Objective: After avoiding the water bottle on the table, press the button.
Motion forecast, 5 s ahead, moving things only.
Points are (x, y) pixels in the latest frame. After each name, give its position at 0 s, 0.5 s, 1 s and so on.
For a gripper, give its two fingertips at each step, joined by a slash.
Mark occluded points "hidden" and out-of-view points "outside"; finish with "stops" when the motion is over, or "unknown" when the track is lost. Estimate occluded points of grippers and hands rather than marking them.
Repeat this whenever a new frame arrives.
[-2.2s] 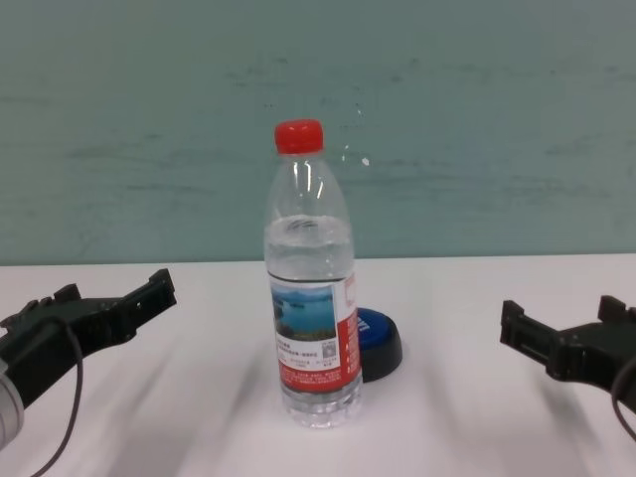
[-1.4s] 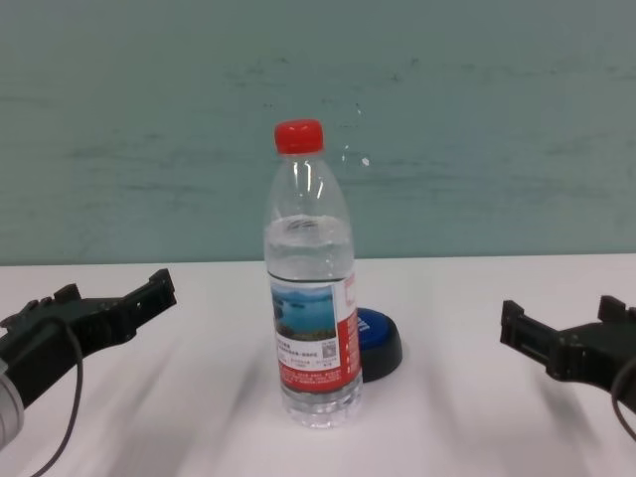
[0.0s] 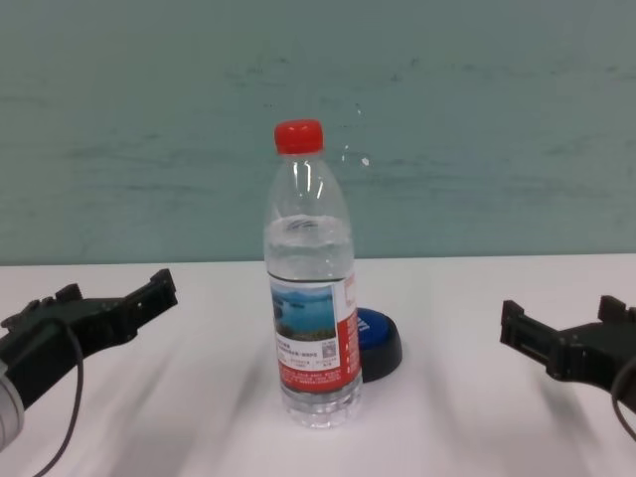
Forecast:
robot's left gripper: (46, 271)/(137, 281) (45, 275)/(137, 285) (30, 278)/(123, 290) (12, 279)/(107, 293) (7, 285)/(102, 303) (14, 293)/(108, 315) (30, 300)/(123, 324) (52, 305)/(145, 331) (75, 310)/(166, 338) (91, 310)/(183, 339) (110, 305)/(202, 335)

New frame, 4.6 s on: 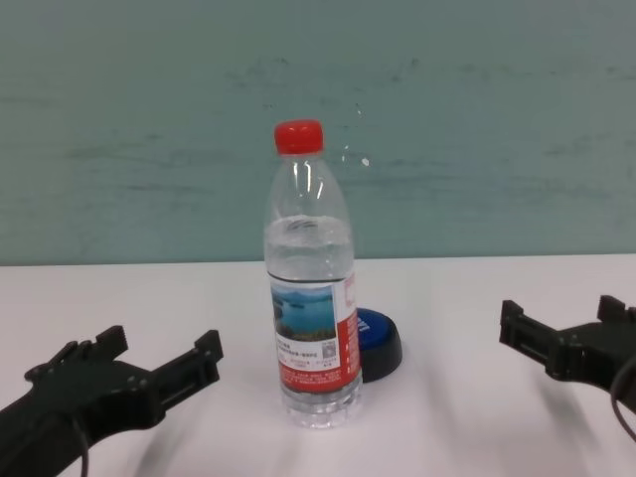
robot's left gripper: (95, 309)/(187, 339) (113, 304)/(206, 334) (125, 299)/(219, 328) (135, 296)/(229, 324) (140, 295)/(233, 322) (140, 295)/(233, 322) (132, 294)/(226, 319) (105, 293)/(199, 316) (74, 292)/(167, 314) (57, 283)/(151, 303) (56, 269)/(148, 288)

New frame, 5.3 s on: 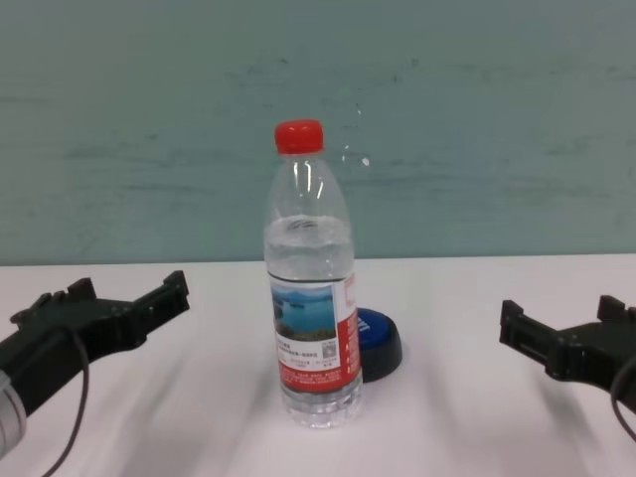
robot's left gripper: (61, 264)/(152, 282) (75, 255)/(165, 274) (90, 242)/(177, 262) (100, 229)/(184, 251) (109, 215)/(190, 238) (123, 204)/(202, 228) (138, 202)/(216, 226) (143, 203)/(221, 227) (140, 204)/(218, 228) (122, 208)/(200, 229) (85, 218)/(166, 234)

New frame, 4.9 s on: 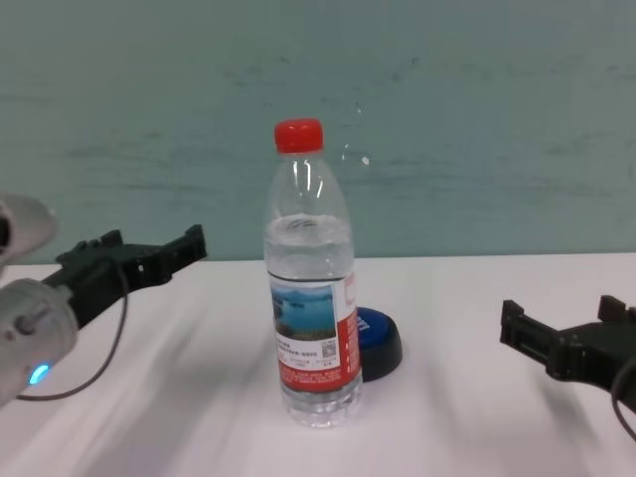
robot's left gripper: (93, 216)/(173, 233) (55, 226)/(138, 240) (23, 228)/(110, 243) (3, 238)/(96, 253) outside/(91, 271) outside/(96, 286) (5, 281)/(103, 301) stops
robot's right gripper: (498, 287)/(591, 288) (498, 288)/(591, 288) (498, 288)/(590, 288) (498, 288)/(590, 288) (498, 288)/(591, 288) (498, 288)/(591, 288) (498, 288)/(591, 288) (498, 285)/(590, 285) (497, 271)/(584, 268) (483, 249)/(562, 243) (449, 239)/(522, 231)

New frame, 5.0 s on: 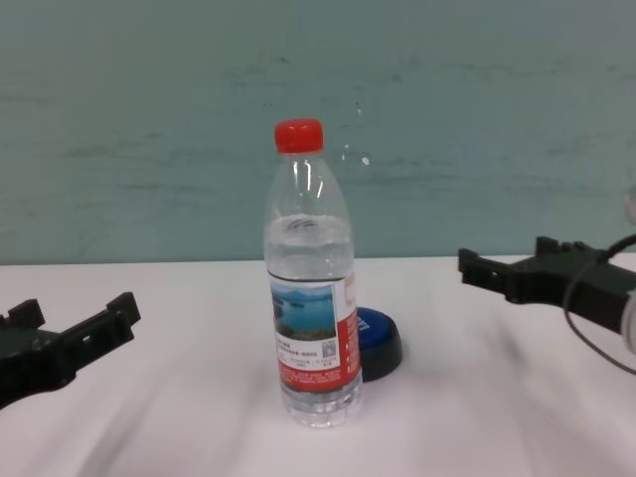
robot's right gripper: (449, 239)/(522, 231) (410, 240)/(479, 229) (382, 242)/(447, 231) (361, 251)/(424, 239) (351, 273)/(412, 262) (353, 286)/(413, 277) (358, 277)/(419, 267) (366, 260)/(428, 250) (374, 251)/(437, 241) (384, 241)/(448, 232) (386, 234)/(452, 226)

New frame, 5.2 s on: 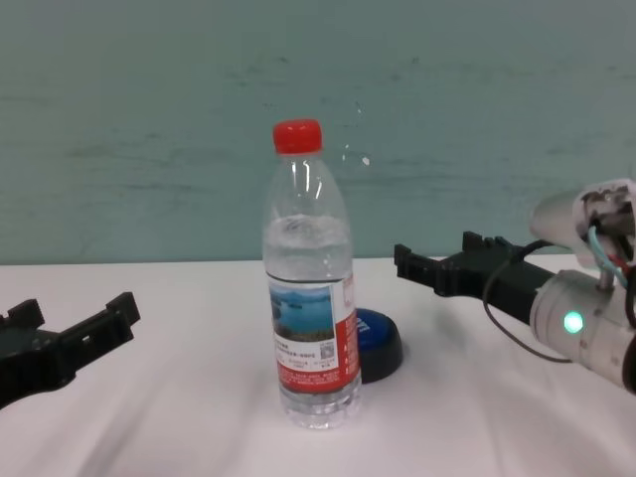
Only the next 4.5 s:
robot's right gripper: (386, 232)/(452, 223) (387, 229)/(453, 220) (389, 234)/(456, 226) (395, 238)/(463, 230) (407, 237)/(479, 229) (415, 233)/(492, 222) (417, 238)/(500, 226) (402, 253)/(487, 241) (373, 272)/(459, 260) (359, 281)/(445, 270)

